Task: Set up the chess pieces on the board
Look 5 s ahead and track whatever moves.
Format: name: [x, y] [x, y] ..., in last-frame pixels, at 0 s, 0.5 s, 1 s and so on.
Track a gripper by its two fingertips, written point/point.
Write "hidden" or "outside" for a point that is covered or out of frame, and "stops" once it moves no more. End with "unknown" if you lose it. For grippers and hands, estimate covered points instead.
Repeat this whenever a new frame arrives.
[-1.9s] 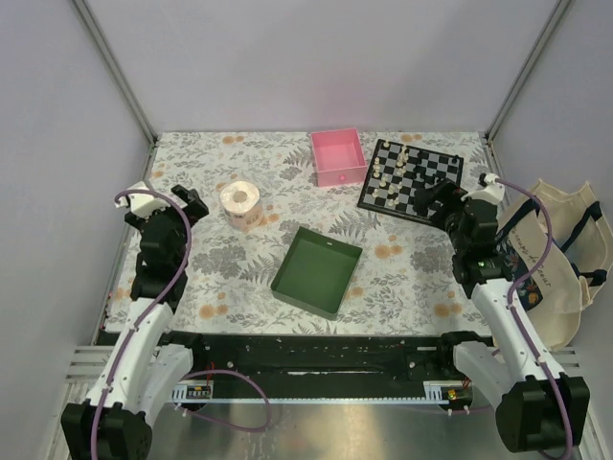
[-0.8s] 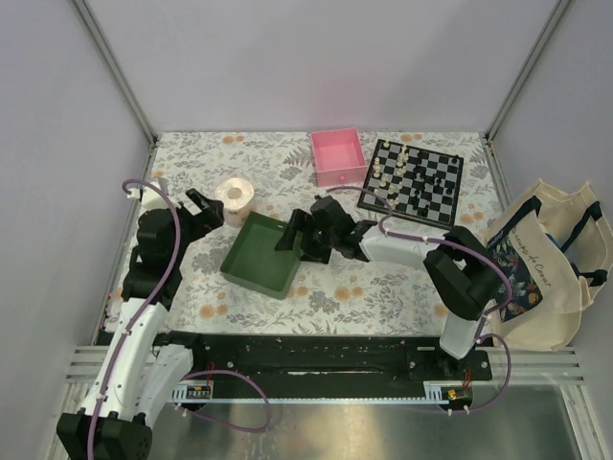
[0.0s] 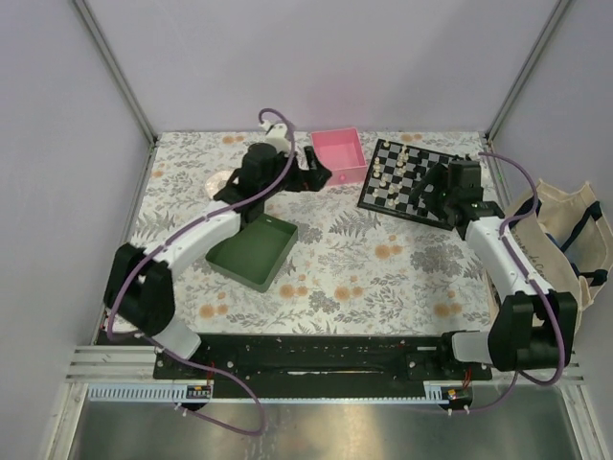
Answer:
robot's left gripper: [303, 172]/[331, 173] [353, 193]/[372, 196] [359, 183]/[374, 184] [350, 194]/[364, 192] [354, 196]/[366, 193] [356, 197]/[367, 194] stops
robot's right gripper: [414, 192]/[437, 211] [448, 204]/[462, 222] [458, 202]/[467, 215] [455, 203]/[463, 216] [453, 205]/[459, 215] [454, 205]/[460, 214] [449, 208]/[455, 218] [455, 212]/[462, 222] [453, 215]/[460, 225] [449, 215]/[457, 226] [448, 218]/[455, 229]

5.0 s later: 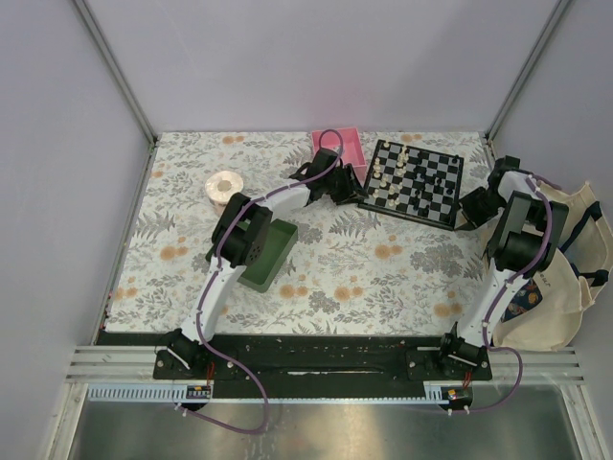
chessboard: [412, 184] [413, 188] [406, 202] [396, 215] [393, 222] stops
black chess piece: [430, 180] [431, 184] [424, 198] [414, 210] [411, 215] stops
black chess piece: [426, 196] [427, 200] [421, 215] [412, 228] [409, 234] stops
black chess piece: [422, 212] [422, 217] [416, 232] [408, 246] [407, 253] stops
robot's left gripper: [359, 200]/[368, 197] [358, 203]/[366, 200] [351, 219]/[359, 216] [341, 237]/[349, 235] [337, 248]/[349, 247] [342, 233]/[357, 231] [338, 231]/[354, 229] [337, 222]/[355, 220] [330, 225]/[344, 223] [335, 226]/[337, 225] [340, 223]/[340, 223]
robot's right gripper: [448, 218]/[455, 229] [445, 223]/[453, 234] [439, 238]/[448, 248] [430, 255]/[440, 265] [429, 257]/[442, 267] [458, 220]/[474, 233] [489, 210]/[505, 225] [459, 199]/[472, 208] [449, 213]/[460, 220] [452, 218]/[454, 219] [451, 218]/[451, 218]

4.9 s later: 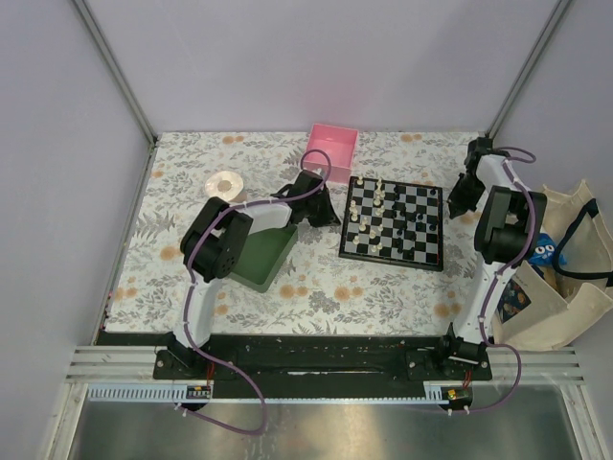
green tray: [252, 250] [252, 250] [252, 250] [251, 250] [243, 252] [238, 253] stops
chessboard: [394, 223] [391, 223] [387, 223] [380, 225] [369, 230] [367, 233] stops
black chess piece: [411, 217] [409, 217] [405, 217] [398, 217] [387, 222] [385, 225] stops
black chess piece: [410, 235] [408, 235] [404, 235] [397, 236] [387, 241] [385, 244] stops
black chess piece: [408, 255] [406, 255] [403, 255] [396, 256] [386, 261] [384, 265] stops
robot's left gripper: [339, 223]/[339, 223] [340, 225]/[340, 225] [335, 229]/[335, 229] [329, 233]/[329, 233] [316, 240]/[317, 240] [310, 244]/[311, 244] [313, 235]/[320, 235] [270, 213]/[300, 215] [203, 244]/[235, 234] [201, 243]/[234, 231] [200, 238]/[233, 226]
robot's right gripper: [452, 217]/[452, 217] [442, 225]/[442, 225] [439, 236]/[439, 236] [433, 240]/[433, 240] [420, 251]/[420, 251] [416, 257]/[416, 257] [413, 220]/[424, 222] [390, 227]/[408, 231] [395, 221]/[412, 225] [384, 216]/[397, 218] [384, 223]/[395, 224]

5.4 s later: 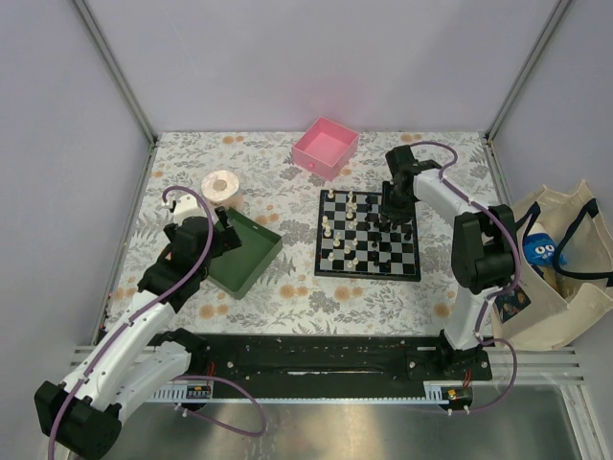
black chess piece: [385, 227] [385, 227] [385, 227] [394, 224] [408, 221] [407, 226] [407, 227] [407, 227] hidden hidden hidden
robot's right gripper: [384, 223]/[393, 225] [384, 222]/[392, 223] [386, 225]/[389, 225] [400, 207]/[403, 208] [409, 218]/[412, 219] [408, 221]/[411, 222] [407, 222]/[411, 223] [401, 218]/[413, 221] [398, 208]/[412, 212] [388, 241]/[402, 242] [387, 245]/[397, 246]

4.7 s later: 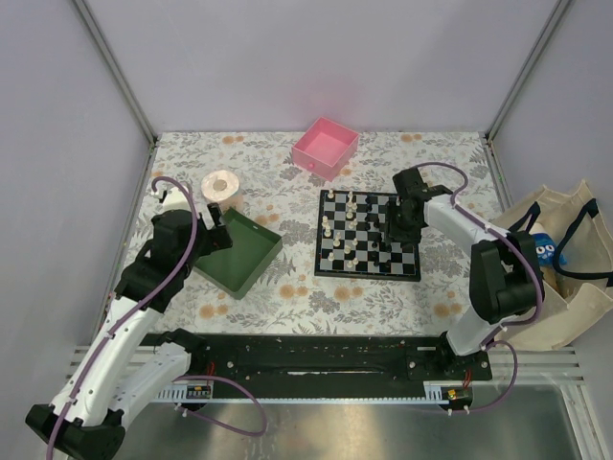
black chess piece: [385, 246] [385, 246] [385, 246] [385, 246] [388, 247] [397, 245] [410, 255] stops
robot's right gripper: [387, 243]/[400, 245] [387, 243]/[394, 244] [388, 244]/[394, 244] [387, 245]/[394, 245] [388, 246]/[392, 246] [398, 244]/[398, 244] [412, 253]/[413, 253] [411, 255]/[412, 256] [405, 250]/[417, 253] [385, 253]/[398, 254] [384, 260]/[394, 261]

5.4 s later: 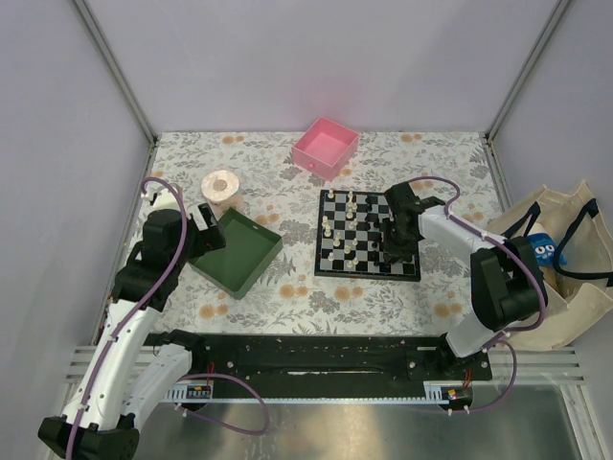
black chess piece: [385, 266] [399, 268] [412, 269] stops
robot's right gripper: [386, 261]/[392, 261] [391, 261]/[393, 261] [413, 270]/[415, 270] [412, 267]/[414, 268] [410, 264]/[412, 264] [406, 264]/[415, 266] [398, 239]/[411, 242] [376, 226]/[389, 228] [374, 231]/[386, 233] [378, 234]/[384, 235] [382, 232]/[383, 232]

